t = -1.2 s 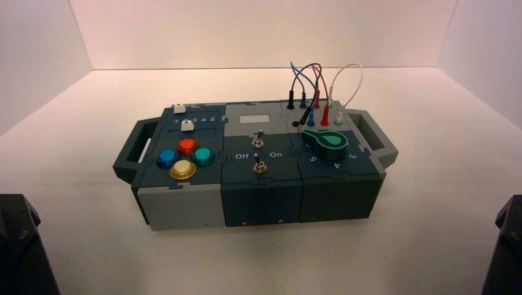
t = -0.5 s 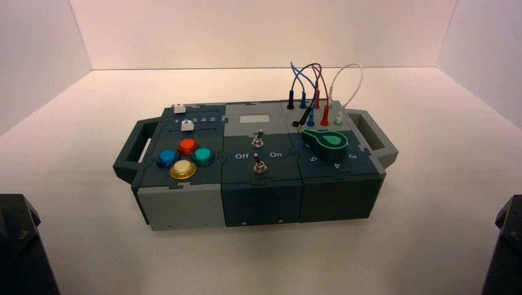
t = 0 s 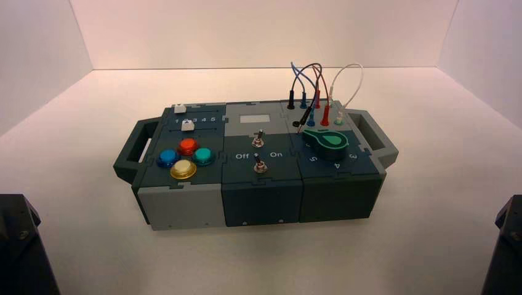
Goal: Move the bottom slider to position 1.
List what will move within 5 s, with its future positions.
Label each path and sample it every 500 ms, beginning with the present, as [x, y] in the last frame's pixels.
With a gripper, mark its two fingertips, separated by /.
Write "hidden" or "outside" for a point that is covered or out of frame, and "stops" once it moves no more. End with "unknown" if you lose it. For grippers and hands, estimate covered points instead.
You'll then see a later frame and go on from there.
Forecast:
white slider knob: [188, 125] [188, 125] [188, 125] [188, 125] [188, 125] [188, 125] [187, 125] [181, 125] [175, 126] stops
robot's left gripper: outside [118, 2]/[118, 2] [113, 32]/[113, 32] [113, 38]/[113, 38] stops
robot's right gripper: outside outside [325, 1]/[326, 1] [241, 69]/[241, 69] [208, 109]/[208, 109] [201, 119]/[201, 119] [198, 126]/[199, 126] [192, 124]/[193, 124] [180, 127]/[180, 127] [188, 120]/[188, 120] [197, 111]/[197, 111]

